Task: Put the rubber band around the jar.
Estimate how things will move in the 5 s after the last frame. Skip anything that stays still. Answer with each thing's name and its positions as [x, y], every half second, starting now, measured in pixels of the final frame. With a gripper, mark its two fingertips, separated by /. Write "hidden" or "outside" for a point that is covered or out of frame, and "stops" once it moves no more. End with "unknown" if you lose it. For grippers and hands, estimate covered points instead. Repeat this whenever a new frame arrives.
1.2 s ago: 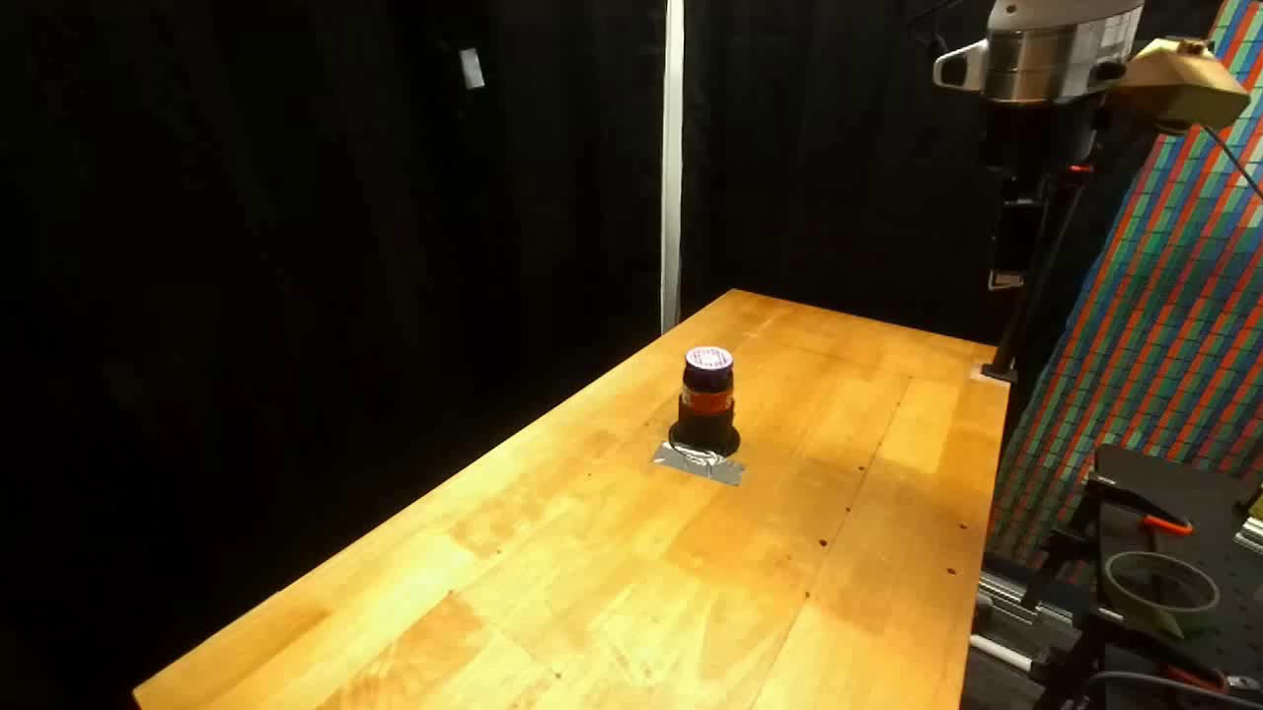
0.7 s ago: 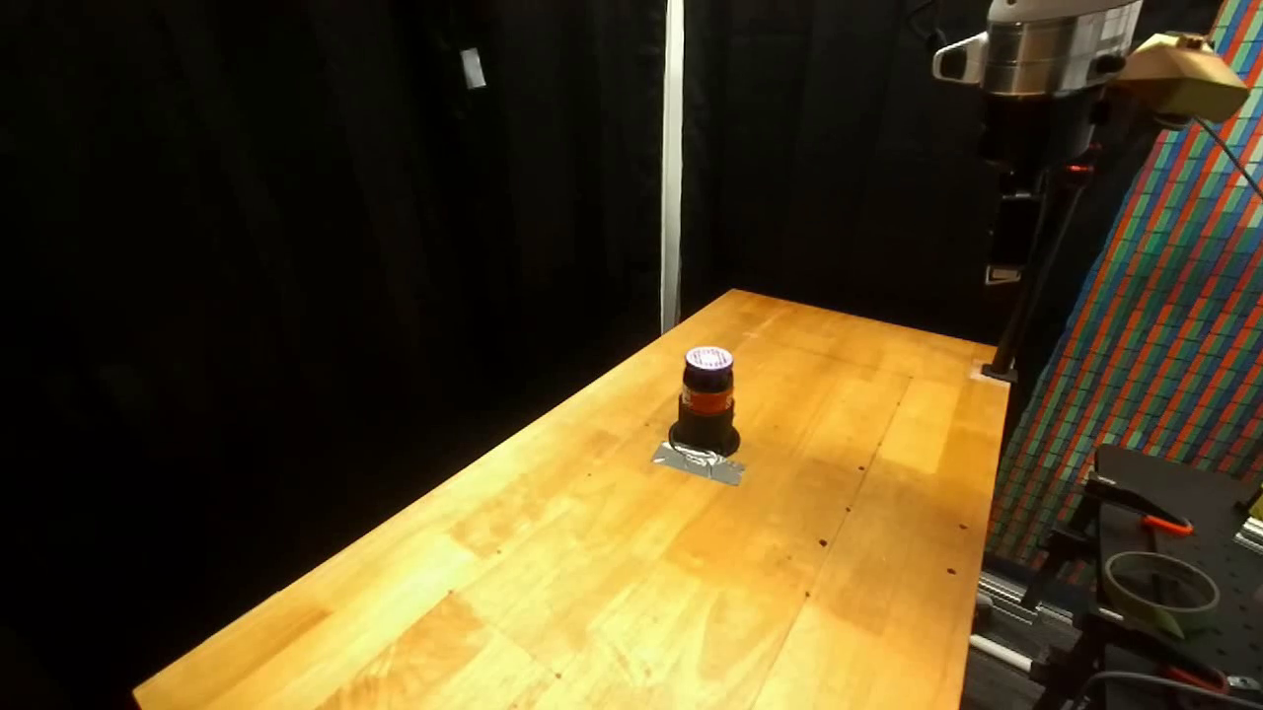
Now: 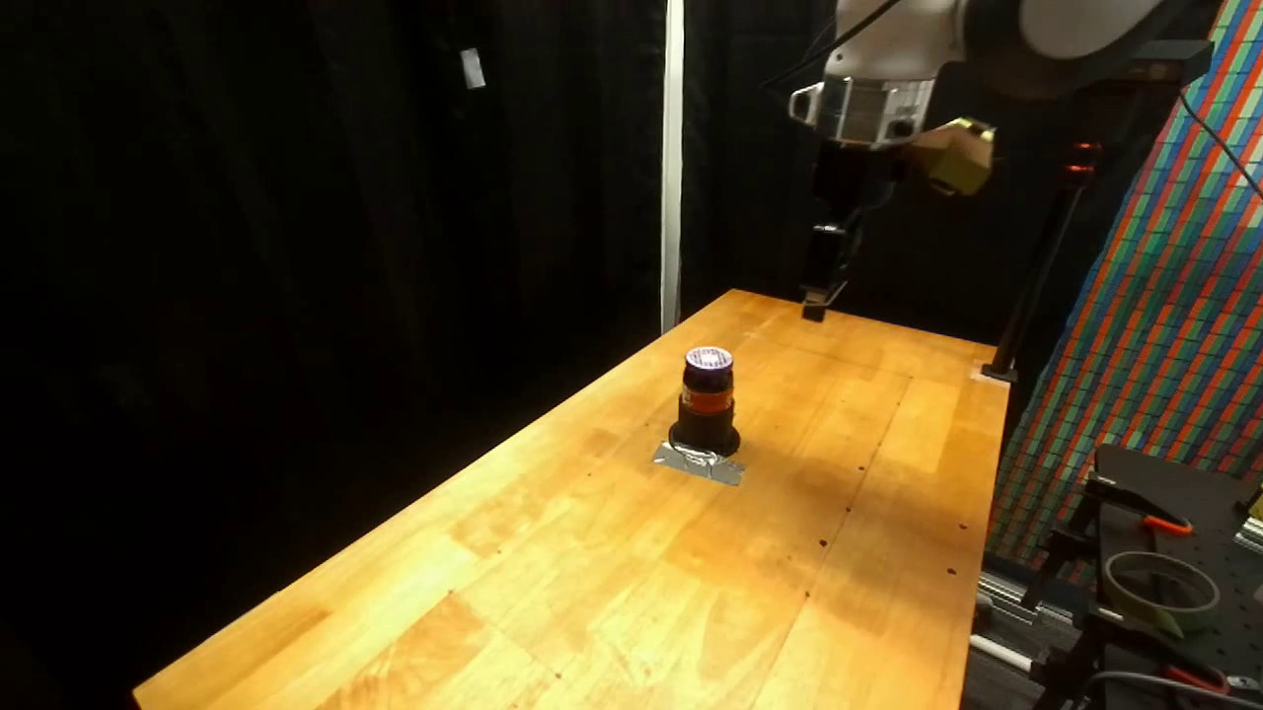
thin white rubber band: [819, 304] [750, 324] [722, 335] [704, 345] [695, 357] [700, 367] [708, 370] [716, 373] stops
gripper: [834, 282]/[814, 316] [762, 307]/[737, 340] [737, 318]/[710, 349] [720, 330]/[691, 359] [710, 341]/[680, 369] [714, 357]/[684, 385] [726, 357]/[697, 384] [753, 374]/[726, 400] [760, 386]/[739, 405] [757, 388]/[753, 391] [772, 357]/[768, 358]

